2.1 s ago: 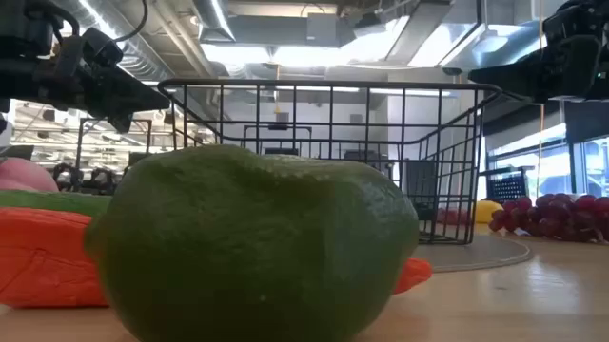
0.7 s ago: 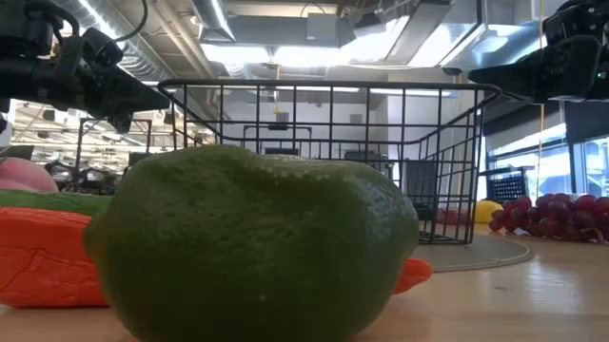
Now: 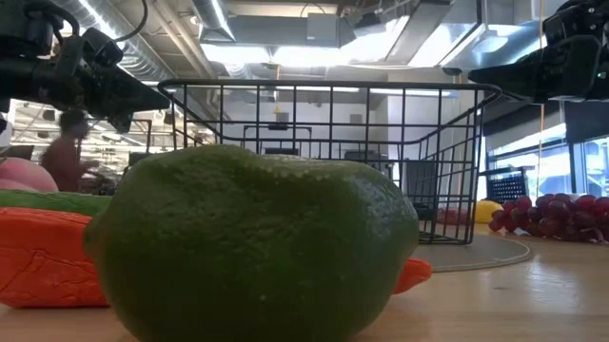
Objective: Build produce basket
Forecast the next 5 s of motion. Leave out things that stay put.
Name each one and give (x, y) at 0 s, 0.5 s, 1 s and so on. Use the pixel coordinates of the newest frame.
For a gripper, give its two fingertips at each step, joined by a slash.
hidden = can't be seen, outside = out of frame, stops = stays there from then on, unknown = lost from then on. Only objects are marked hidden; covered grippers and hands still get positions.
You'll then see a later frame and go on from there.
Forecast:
robot's left gripper: (169, 101)/(169, 101) (165, 61)/(165, 61) (162, 48)/(162, 48) (119, 50)/(119, 50) (104, 44)/(105, 43) (112, 61)/(118, 50) (114, 62)/(119, 52) (110, 61)/(113, 51) (110, 61)/(113, 52) (35, 24)/(41, 11) outside
robot's right gripper: (469, 76)/(469, 76) (470, 75)/(470, 75) (471, 68)/(471, 68) (471, 68)/(471, 68) (472, 65)/(472, 65) (475, 57)/(475, 57) (463, 53)/(463, 53) (450, 39)/(450, 39) stops

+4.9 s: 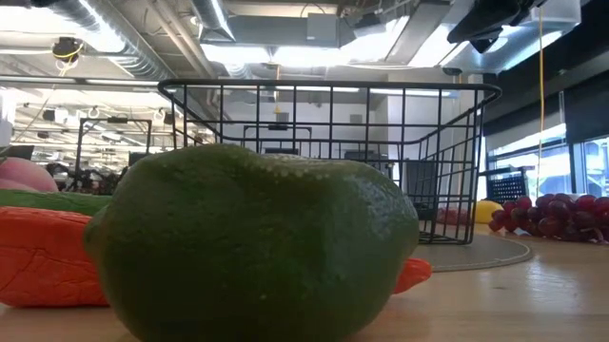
yellow fruit: hidden hidden hidden hidden hidden hidden hidden hidden (250, 35) (274, 92) (266, 134)
robot's left gripper: outside outside outside outside outside outside outside outside outside (271, 82)/(271, 82) (256, 135)/(256, 135)
robot's right gripper: (449, 39)/(449, 39) (447, 35)/(447, 35) (445, 33)/(445, 33) (445, 33)/(445, 33) (445, 33)/(445, 33) (457, 16)/(457, 16) (462, 11)/(461, 11) (469, 1)/(469, 1) stops

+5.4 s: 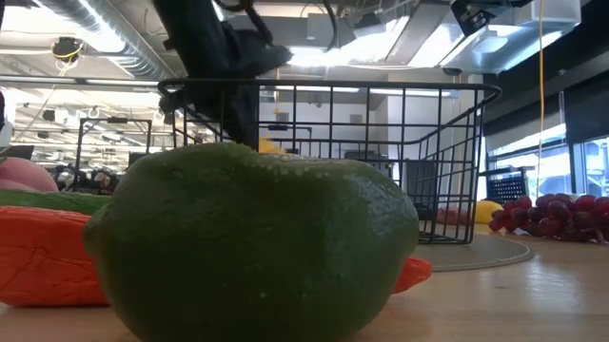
black wire basket: (329, 160) (323, 160) (317, 160) (310, 160) stops
round grey mat: (341, 252) (335, 251) (329, 251) (323, 251) stops
robot's left gripper: (255, 150)/(255, 150) (261, 168)/(263, 168) (259, 173)/(265, 172) (266, 156)/(275, 153) (290, 73)/(298, 68) (221, 32)/(230, 27) (193, 27)/(202, 24) (178, 72)/(186, 70) (172, 122)/(180, 122) (164, 150)/(171, 151) (154, 171)/(161, 172)
robot's right gripper: outside outside outside outside outside outside outside outside outside (421, 11)/(421, 11) (421, 11)/(421, 11)

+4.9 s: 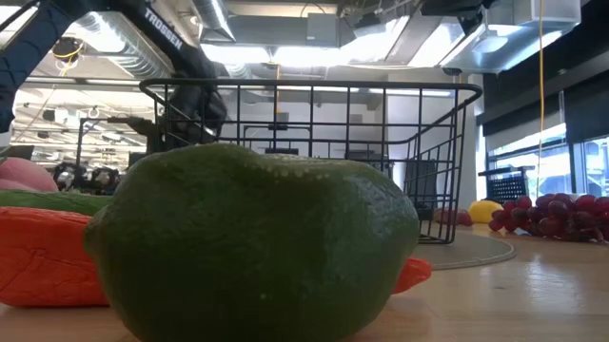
red apple: hidden hidden hidden hidden hidden hidden hidden hidden (220, 73) (257, 68) (250, 115)
robot's left gripper: (150, 167)/(157, 169) (157, 174)/(164, 176) (156, 174)/(163, 175) (157, 174)/(164, 176) (149, 181)/(155, 183) (151, 182)/(155, 183) (155, 180)/(155, 180) (170, 133)/(170, 133) (208, 57)/(208, 57) (259, 38)/(259, 38) (228, 101)/(228, 101)
robot's right gripper: (421, 11)/(421, 11) (421, 10)/(421, 10) (421, 10)/(421, 10) (421, 10)/(421, 10) (421, 10)/(421, 10) (420, 8)/(420, 8) (420, 10)/(420, 10) (420, 10)/(420, 10) outside stops

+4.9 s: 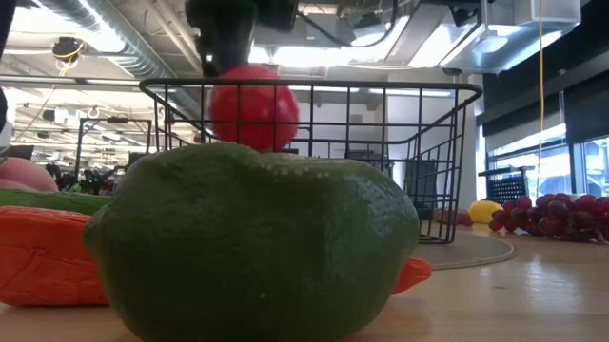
red apple: (252, 109) (243, 138) (235, 166) hidden hidden hidden hidden hidden hidden hidden hidden
robot's left gripper: (238, 90)/(238, 90) (209, 126)/(209, 126) (211, 152)/(211, 152) (208, 152)/(208, 147) (227, 133)/(229, 125) (273, 61)/(278, 55) (247, 24)/(253, 17) (229, 33)/(233, 29) (224, 46)/(229, 42) (222, 50)/(227, 47) (222, 50)/(227, 47)
robot's right gripper: outside outside outside outside outside outside (378, 39)/(378, 39) (352, 91)/(352, 93) (345, 148)/(343, 148) (348, 158)/(345, 157) (342, 158)/(340, 158)

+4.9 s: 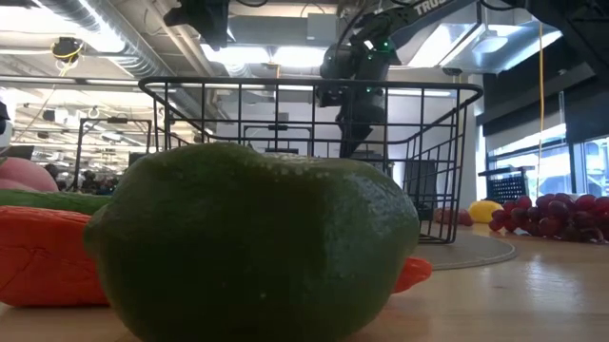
robot's right gripper: (344, 159)/(342, 158) (342, 159)/(340, 159) (341, 162)/(339, 162) (343, 164)/(341, 165) (343, 164)/(341, 165) (343, 170)/(341, 170) (343, 170)/(341, 170) (343, 170)/(341, 170) (343, 170)/(341, 170) (342, 170)/(342, 170) (343, 166)/(343, 166)

